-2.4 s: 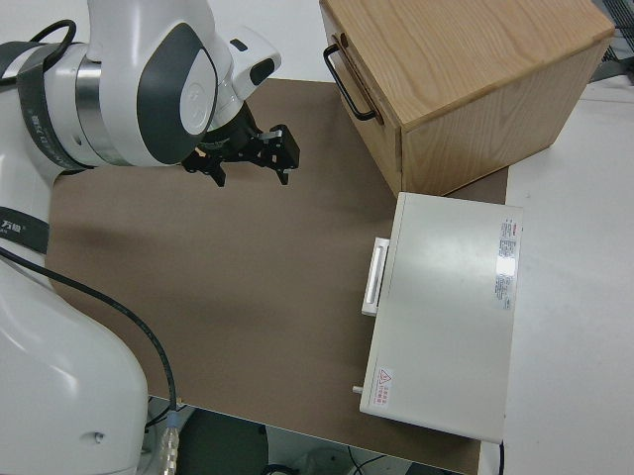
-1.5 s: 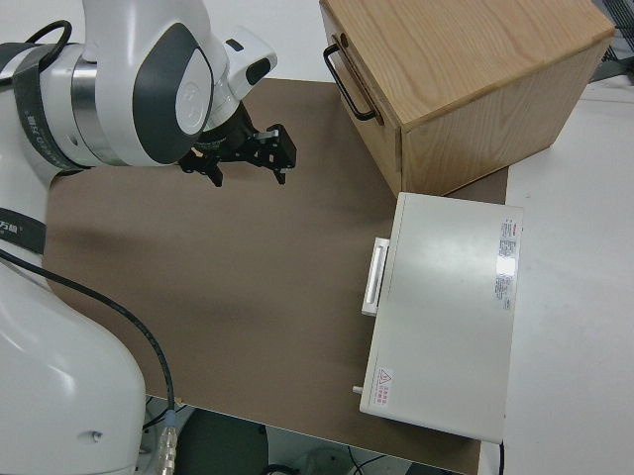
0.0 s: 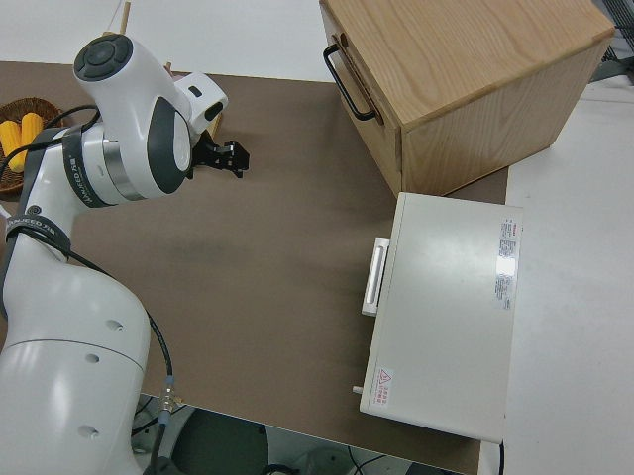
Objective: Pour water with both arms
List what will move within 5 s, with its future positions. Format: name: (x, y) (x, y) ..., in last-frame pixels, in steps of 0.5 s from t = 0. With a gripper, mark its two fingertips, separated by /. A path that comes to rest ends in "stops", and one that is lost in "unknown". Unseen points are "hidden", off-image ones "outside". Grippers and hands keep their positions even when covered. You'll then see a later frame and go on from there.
right gripper: (191, 179)/(241, 178) (168, 176)/(212, 181) (163, 159)/(204, 164) (162, 138)/(201, 143) (162, 118)/(198, 123) (160, 110)/(193, 114) (159, 105)/(189, 107) (162, 101)/(186, 102) (168, 101)/(185, 100) (175, 99)/(186, 96) (182, 95)/(193, 91)

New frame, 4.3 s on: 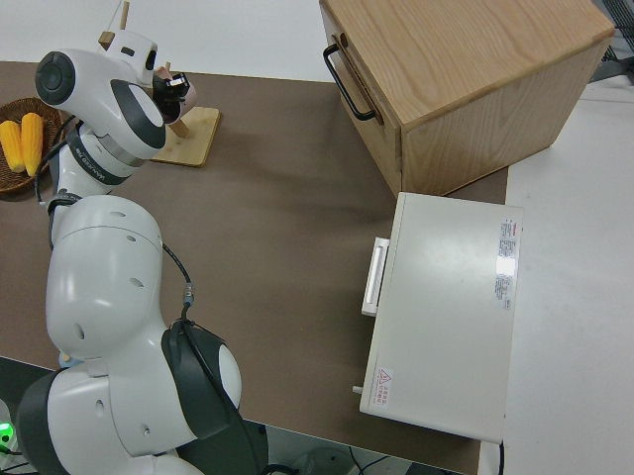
pink mug: (171, 95) (179, 91) (186, 88) (197, 86) (217, 89) (205, 131) (183, 186) (158, 239) (106, 248) (84, 235) (76, 223)
right gripper: (172, 100)/(184, 98) (180, 96)/(191, 93) (187, 92)/(198, 88) (198, 90)/(209, 85) (218, 92)/(228, 87) (206, 133)/(217, 130) (183, 189)/(194, 189) (158, 241)/(169, 245) (105, 253)/(113, 258) (81, 240)/(89, 246) (65, 226)/(79, 237)

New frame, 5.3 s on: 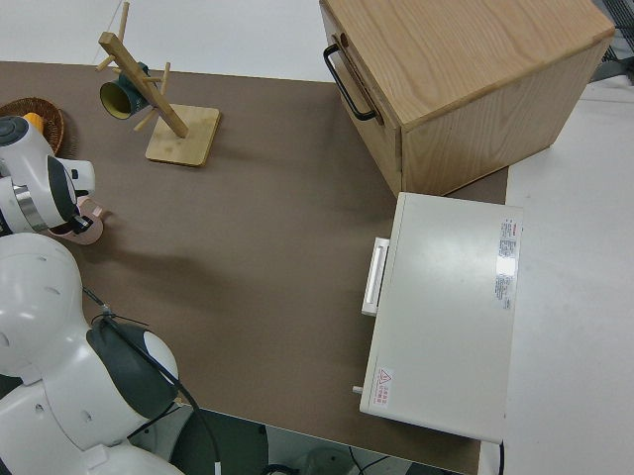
right gripper: (58, 220)/(78, 235) (68, 194)/(95, 214) (78, 169)/(112, 194) (115, 162)/(158, 185) (170, 169)/(222, 183) (225, 176)/(286, 181) (232, 179)/(296, 181) (228, 181)/(291, 182) stops

